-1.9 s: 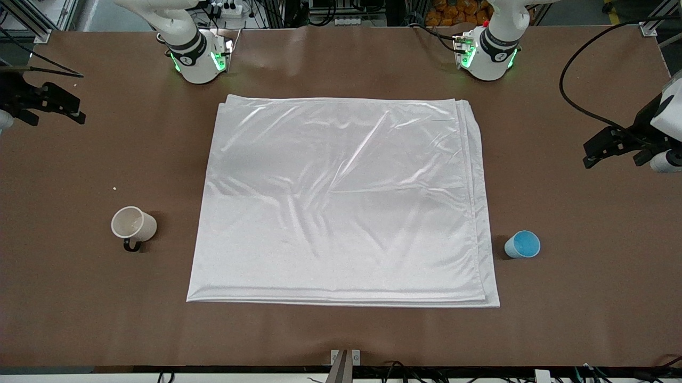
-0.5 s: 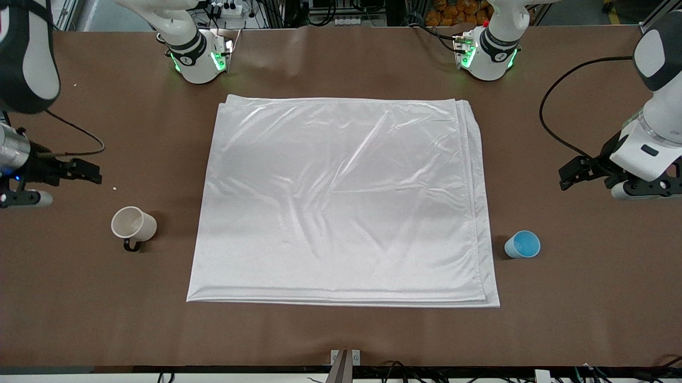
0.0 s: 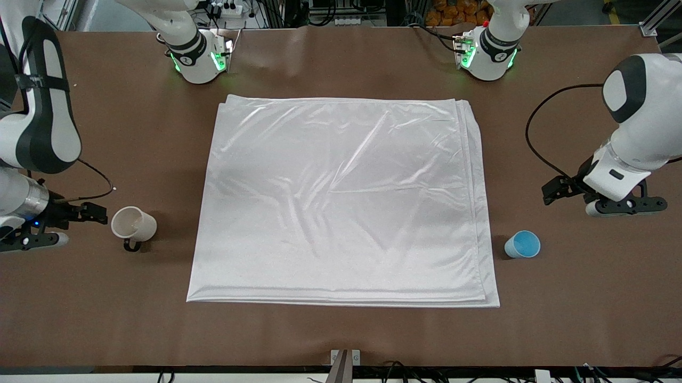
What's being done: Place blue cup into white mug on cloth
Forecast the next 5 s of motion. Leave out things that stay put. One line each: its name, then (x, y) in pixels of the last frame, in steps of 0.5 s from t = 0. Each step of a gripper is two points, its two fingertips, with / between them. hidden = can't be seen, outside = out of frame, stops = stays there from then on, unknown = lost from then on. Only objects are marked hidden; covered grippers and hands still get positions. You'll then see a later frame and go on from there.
white mug with black handle: (134, 226) (134, 226) (134, 226) (134, 226) (133, 227) (133, 225) (163, 214) (217, 202) (275, 192) (332, 182) (356, 182)
robot's left gripper: (547, 202)/(584, 200) (544, 220)/(577, 217) (534, 232)/(565, 229) (527, 241)/(556, 237) (525, 244)/(553, 240) (526, 243)/(553, 239) (525, 244)/(547, 241) (529, 246)/(539, 244) (533, 246)/(534, 246) (536, 253)/(537, 252) (534, 256)/(535, 256)
robot's right gripper: (68, 225)/(104, 221) (87, 243)/(120, 238) (102, 245)/(133, 241) (114, 243)/(141, 240) (127, 243)/(133, 242) (124, 245)/(130, 244) (151, 236)/(157, 237) (210, 212)/(216, 215) (267, 196)/(272, 200) (315, 195)/(319, 200) (339, 194)/(343, 198)

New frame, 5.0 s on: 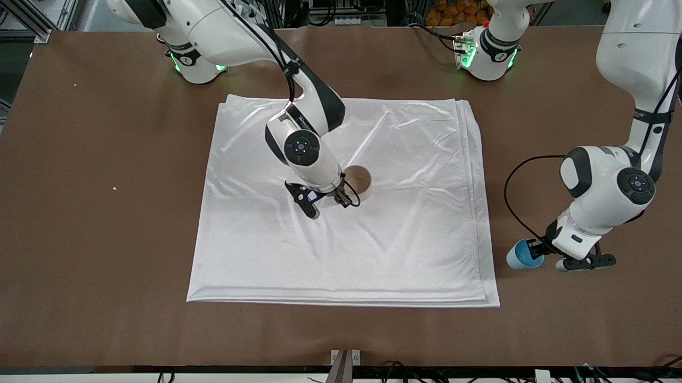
blue cup: (524, 254) (498, 244) (478, 238) (437, 222) (391, 198) (367, 181) (361, 177) (359, 176) (359, 179) stops
robot's left gripper: (534, 256)/(535, 256) (506, 246)/(507, 246) (487, 240)/(488, 240) (446, 224)/(447, 224) (401, 199)/(402, 199) (379, 181)/(380, 181) (366, 167)/(367, 167) (371, 172)/(372, 171) (372, 174)/(374, 174) (366, 179)/(375, 176) (355, 185)/(383, 177)
robot's right gripper: (339, 194)/(343, 198) (342, 193)/(345, 198) (339, 191)/(348, 203) (314, 187)/(332, 208) (270, 192)/(293, 211) (215, 204)/(242, 218) (189, 211)/(218, 220) (163, 216)/(193, 220) (147, 205)/(178, 208) (121, 184)/(153, 184) (90, 162)/(128, 163)

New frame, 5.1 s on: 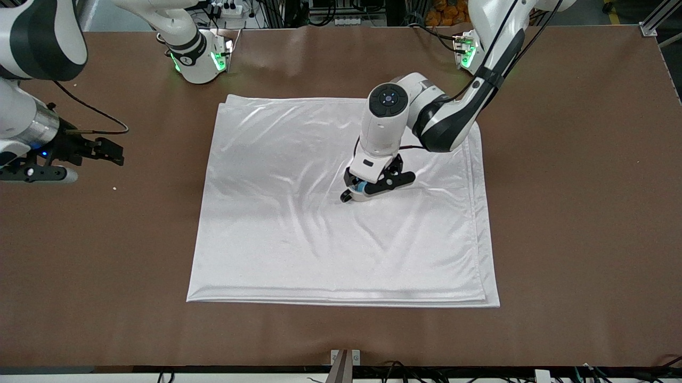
robot's left gripper: (356, 186)/(385, 178) (385, 180)/(420, 173) (436, 183)/(475, 174) (481, 193)/(519, 179) (505, 194)/(545, 183) (539, 195)/(579, 184) (562, 193)/(604, 186) (574, 181)/(618, 177) (581, 169)/(626, 166) (581, 154)/(625, 151) (577, 148)/(620, 145)
robot's right gripper: (83, 162)/(121, 162) (59, 156)/(101, 155) (45, 151)/(89, 150) (51, 151)/(93, 148) (36, 150)/(81, 149) (35, 150)/(79, 149) stops

